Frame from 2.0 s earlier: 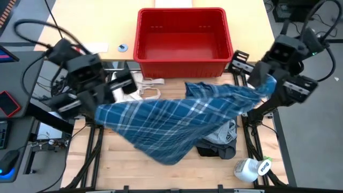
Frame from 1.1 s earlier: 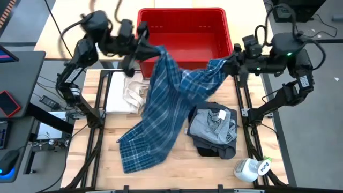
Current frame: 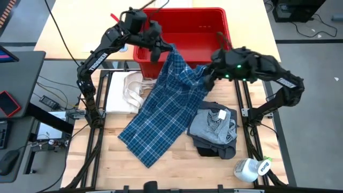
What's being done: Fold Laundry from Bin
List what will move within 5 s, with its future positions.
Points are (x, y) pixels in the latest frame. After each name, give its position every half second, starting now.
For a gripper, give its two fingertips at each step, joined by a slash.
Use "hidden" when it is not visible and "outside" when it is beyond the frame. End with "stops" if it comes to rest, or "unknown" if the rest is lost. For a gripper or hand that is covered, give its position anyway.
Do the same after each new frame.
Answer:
blue plaid pants: (167, 108) (163, 113) (158, 118) (153, 123) (148, 127) (148, 129) (149, 130) (149, 133) (150, 137) (153, 140) (154, 142)
robot's left gripper: (174, 48)/(174, 48) (161, 48)/(161, 49) (155, 52)/(155, 52) (145, 73)/(145, 73) (130, 94)/(130, 94) (119, 110)/(119, 110) (119, 120)/(119, 120) (114, 130)/(114, 131) (115, 127)/(113, 134) (125, 122)/(123, 129) (130, 124)/(129, 132)
robot's right gripper: (199, 68)/(199, 68) (187, 76)/(188, 75) (176, 95)/(176, 95) (166, 120)/(166, 119) (157, 130)/(157, 130) (153, 145)/(153, 145) (154, 157)/(154, 156) (156, 166)/(156, 163) (159, 163)/(160, 159) (175, 172)/(176, 164) (179, 188)/(185, 177)

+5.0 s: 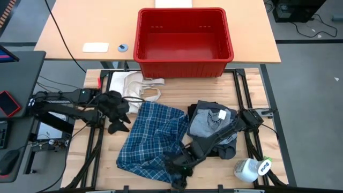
blue plaid pants: (154, 142) (154, 143) (155, 144) (155, 145) (155, 145) (158, 141) (161, 135) (163, 132) stops
robot's left gripper: (130, 124)/(129, 132) (139, 122)/(138, 131) (149, 111)/(149, 118) (153, 108)/(154, 113) (151, 107)/(153, 112) (147, 109)/(149, 114) (151, 108)/(154, 113) (151, 97)/(154, 101) (165, 119)/(166, 124) (173, 126)/(175, 132) (152, 130)/(152, 136)
robot's right gripper: (179, 188)/(185, 177) (170, 160)/(177, 151) (182, 124)/(185, 117) (184, 117)/(186, 111) (180, 113)/(182, 108) (181, 118)/(181, 112) (180, 106)/(180, 106) (179, 95)/(180, 93) (180, 103)/(183, 96) (192, 141)/(193, 134) (180, 158)/(183, 151)

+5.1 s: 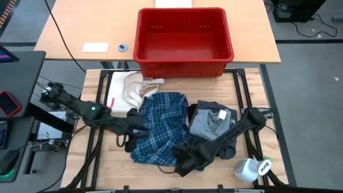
blue plaid pants: (163, 132) (163, 132) (163, 132) (164, 134) (164, 135) (164, 137) (164, 138) (164, 138) (164, 138) (164, 139) (166, 143)
robot's left gripper: (149, 130)/(149, 136) (142, 133)/(142, 140) (141, 133)/(141, 139) (141, 133)/(141, 139) (141, 133)/(141, 139) (142, 132)/(142, 138) (142, 133)/(142, 139) (142, 133)/(142, 139) (142, 132)/(142, 139) (140, 136)/(140, 143) (141, 142)/(140, 149)
robot's right gripper: (177, 157)/(181, 150) (178, 156)/(184, 147) (181, 156)/(184, 151) (182, 155)/(183, 154) (184, 159)/(185, 158) (182, 161)/(185, 156) (182, 165)/(185, 159) (180, 166)/(184, 159) (184, 157)/(185, 156) (180, 164)/(180, 163) outside

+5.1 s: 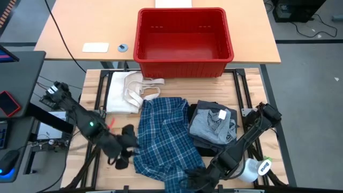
blue plaid pants: (167, 144) (168, 145) (168, 145) (168, 145) (168, 145) (168, 145) (168, 145) (168, 144) (168, 142) (169, 141) (168, 108)
robot's left gripper: (141, 147)/(141, 153) (145, 137)/(145, 143) (149, 107)/(151, 112) (151, 104)/(154, 109) (155, 98)/(158, 104) (155, 96)/(157, 101) (154, 99)/(156, 103) (158, 96)/(158, 101) (157, 96)/(156, 105) (155, 103)/(155, 104) (153, 68)/(153, 68)
robot's right gripper: outside outside (177, 130)/(179, 124) (177, 98)/(179, 93) (176, 101)/(181, 93) (177, 106)/(181, 98) (179, 107)/(180, 105) (173, 100)/(173, 100) (172, 97)/(172, 97) (172, 99)/(171, 98) (171, 60)/(172, 58)

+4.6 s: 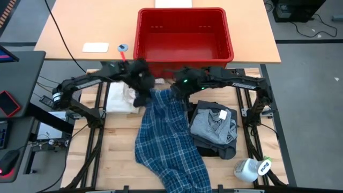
blue plaid pants: (169, 140) (167, 100) (162, 68) (154, 61) (162, 77) (160, 50) (154, 44) (159, 61) (181, 81) (202, 91) (191, 93)
robot's left gripper: (155, 99)/(155, 99) (152, 58)/(152, 58) (148, 6)/(148, 6) (147, 37)/(147, 37) (149, 53)/(149, 53) outside outside (142, 31)/(142, 31) (188, 66)/(188, 66) (217, 69)/(217, 69) (193, 69)/(193, 69)
robot's right gripper: (173, 96)/(172, 95) (172, 50)/(172, 47) (187, 0)/outside (174, 54)/(174, 53) (183, 78)/(183, 77) (193, 19)/(194, 18) (180, 7)/(181, 6) (179, 64)/(179, 63) (214, 66)/(214, 65) (232, 57)/(232, 56) (194, 61)/(194, 61)

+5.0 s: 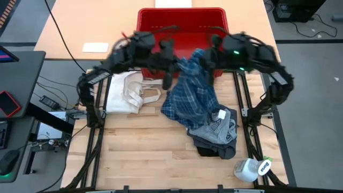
blue plaid pants: (191, 93) (181, 94) (171, 95) (162, 97) (157, 104) (153, 111) (151, 114) (150, 116) (150, 117) (147, 116) (134, 112)
robot's left gripper: (193, 69)/(193, 69) (158, 62)/(158, 62) (146, 74)/(146, 74) (132, 79)/(132, 79) (128, 102)/(128, 102) (120, 122)/(120, 122) (120, 106)/(123, 113) (149, 99)/(152, 107) (174, 103)/(176, 111) (162, 110)/(162, 110) (128, 91)/(128, 91)
robot's right gripper: (194, 61)/(194, 61) (167, 61)/(167, 61) (156, 70)/(156, 69) (155, 73)/(155, 70) (184, 94)/(183, 86) (187, 110)/(187, 104) (185, 106)/(185, 100) (178, 86)/(179, 78) (188, 80)/(190, 72) (189, 85)/(191, 78) (164, 99)/(164, 91)

